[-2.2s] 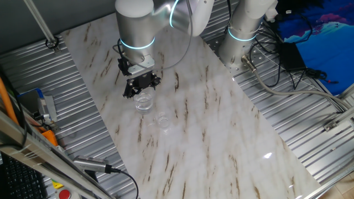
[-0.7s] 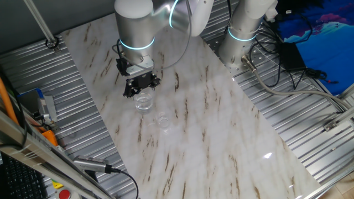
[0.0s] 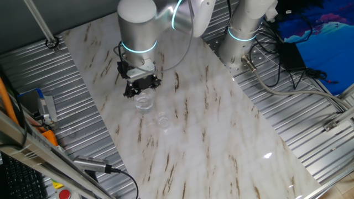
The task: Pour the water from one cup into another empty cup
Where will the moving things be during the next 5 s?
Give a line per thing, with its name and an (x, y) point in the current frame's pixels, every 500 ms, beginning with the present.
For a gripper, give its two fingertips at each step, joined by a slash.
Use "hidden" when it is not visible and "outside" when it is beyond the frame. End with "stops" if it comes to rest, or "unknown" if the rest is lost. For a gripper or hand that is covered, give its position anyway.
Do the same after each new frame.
clear cup with water: (144, 99) (144, 98) (138, 90) (136, 85) (135, 83) (136, 82) (136, 81) (137, 74) (138, 75) (137, 79) (137, 81)
gripper: (154, 90)/(134, 99) (153, 89)/(133, 97) (147, 79)/(126, 89) (145, 72)/(124, 82) (145, 73)/(123, 82) (145, 73)/(123, 81) (145, 73)/(123, 80) (147, 63)/(125, 70) (148, 68)/(125, 74) (147, 72)/(124, 78) (147, 74)/(124, 79)

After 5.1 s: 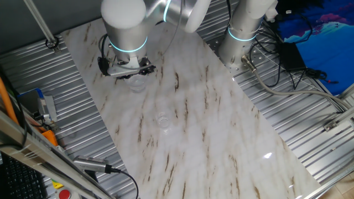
clear cup with water: (137, 81) (137, 81) (137, 81) (137, 81) (138, 81) (150, 80) (152, 82) (151, 85) (150, 87) hidden (149, 89)
gripper: (147, 74)/(124, 79) (147, 73)/(125, 79) (147, 73)/(125, 78) (147, 73)/(124, 78) (147, 71)/(126, 80) (160, 70)/(139, 78) (161, 74)/(141, 82) (161, 79)/(140, 88) (161, 84)/(139, 90) (162, 87)/(140, 92) (162, 88)/(140, 94)

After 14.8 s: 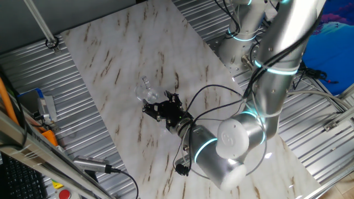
gripper: (164, 92)/(144, 100) (164, 90)/(143, 96) (164, 88)/(143, 93) (163, 86)/(142, 91) (163, 85)/(142, 91) (162, 83)/(141, 89) (158, 79)/(138, 87) (155, 76)/(135, 85) (152, 77)/(132, 86) (152, 79)/(132, 88) (152, 81)/(132, 89)

